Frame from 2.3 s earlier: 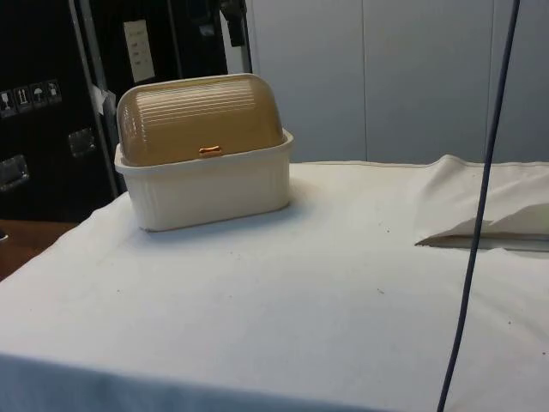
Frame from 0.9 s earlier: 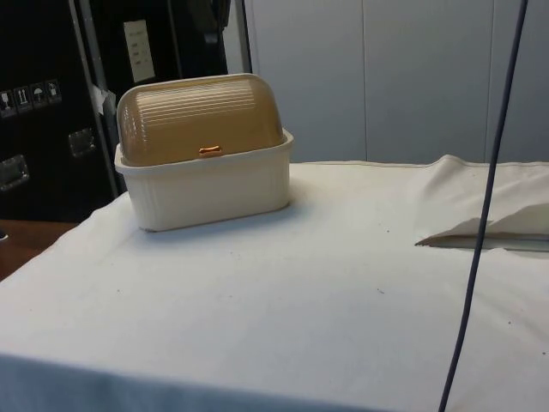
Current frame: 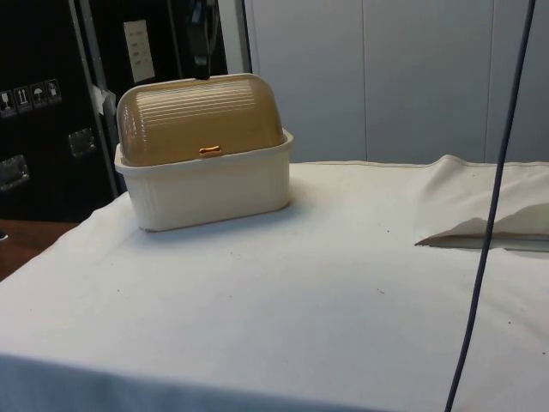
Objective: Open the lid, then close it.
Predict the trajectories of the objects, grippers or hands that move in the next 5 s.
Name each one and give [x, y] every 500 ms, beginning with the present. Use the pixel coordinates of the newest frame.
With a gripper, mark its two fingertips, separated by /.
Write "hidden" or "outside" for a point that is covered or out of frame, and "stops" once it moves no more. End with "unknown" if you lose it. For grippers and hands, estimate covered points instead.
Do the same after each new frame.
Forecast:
black robot gripper: [208, 51]/[202, 78] [210, 56]/[205, 83] [212, 60]/[209, 87] [215, 63]/[212, 87] [216, 69]/[212, 91] [213, 82]/[208, 99] [209, 98]/[202, 112] [213, 109]/[205, 118] [217, 119]/[209, 125] [219, 136]/[211, 128] [219, 156]/[212, 131]

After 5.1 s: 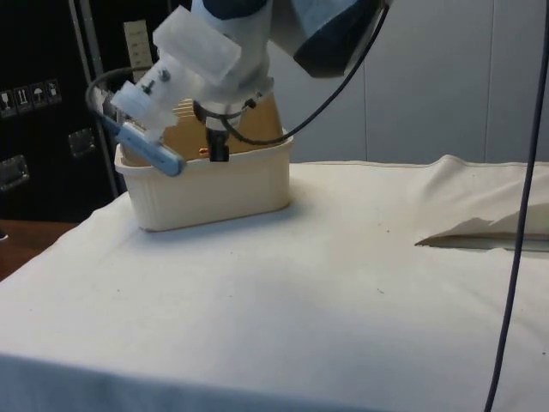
black robot gripper: [220, 160]/[213, 131] [220, 171]/[214, 133] [218, 181]/[214, 135] [214, 185]/[212, 135] [214, 185]/[212, 133] [214, 185]/[212, 132] [214, 183]/[212, 130] [215, 182]/[212, 129] [216, 187]/[213, 135] [215, 191]/[213, 138] [212, 190]/[211, 138]

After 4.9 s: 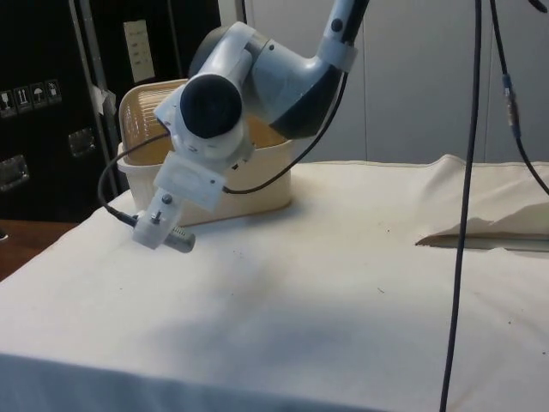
translucent brown box lid: [202, 119] [202, 119] [203, 117] [203, 112] [202, 105] [200, 94] [200, 97] [200, 99] [199, 101] stops
black robot gripper: [213, 191]/[211, 138] [211, 186]/[210, 134] [211, 179]/[209, 130] [209, 159]/[208, 134] [206, 135]/[206, 130] [201, 115]/[201, 110] [196, 98]/[196, 93] [194, 90]/[194, 86] [193, 85]/[193, 80] [192, 78]/[192, 74] [191, 74]/[191, 70]

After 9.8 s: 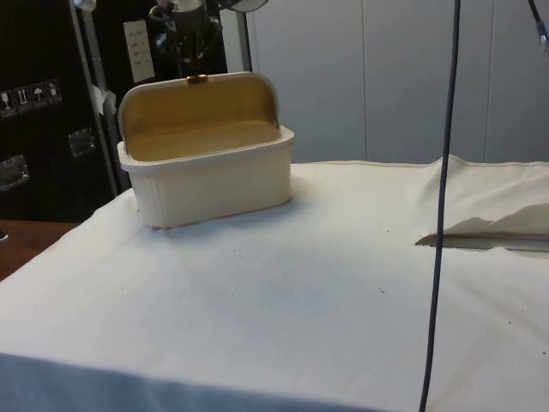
translucent brown box lid: [199, 104] [199, 104] [199, 103] [199, 102] [200, 100] [201, 99] [201, 99] [202, 103] [202, 110] [203, 117] [203, 118]
black robot gripper: [194, 76]/[197, 76] [199, 82]/[203, 81] [200, 83]/[204, 82] [202, 85]/[206, 84] [206, 87]/[211, 86] [212, 89]/[216, 89] [218, 95]/[223, 94] [220, 102]/[225, 101] [225, 109]/[230, 108] [230, 115]/[235, 115] [228, 119]/[233, 119]

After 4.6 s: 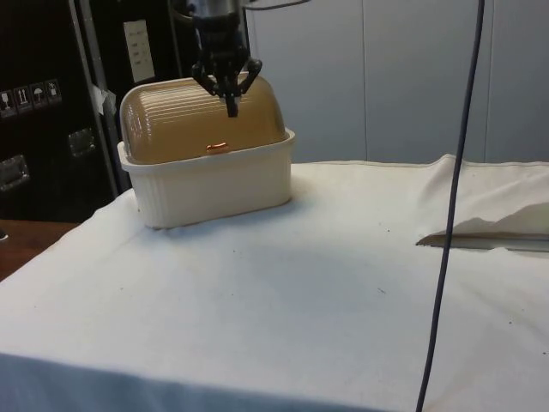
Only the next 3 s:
black robot gripper: [231, 117]/[236, 116] [227, 120]/[233, 119] [224, 121]/[229, 120] [218, 112]/[223, 112] [214, 110]/[219, 109] [213, 117]/[218, 116] [213, 125]/[218, 124]

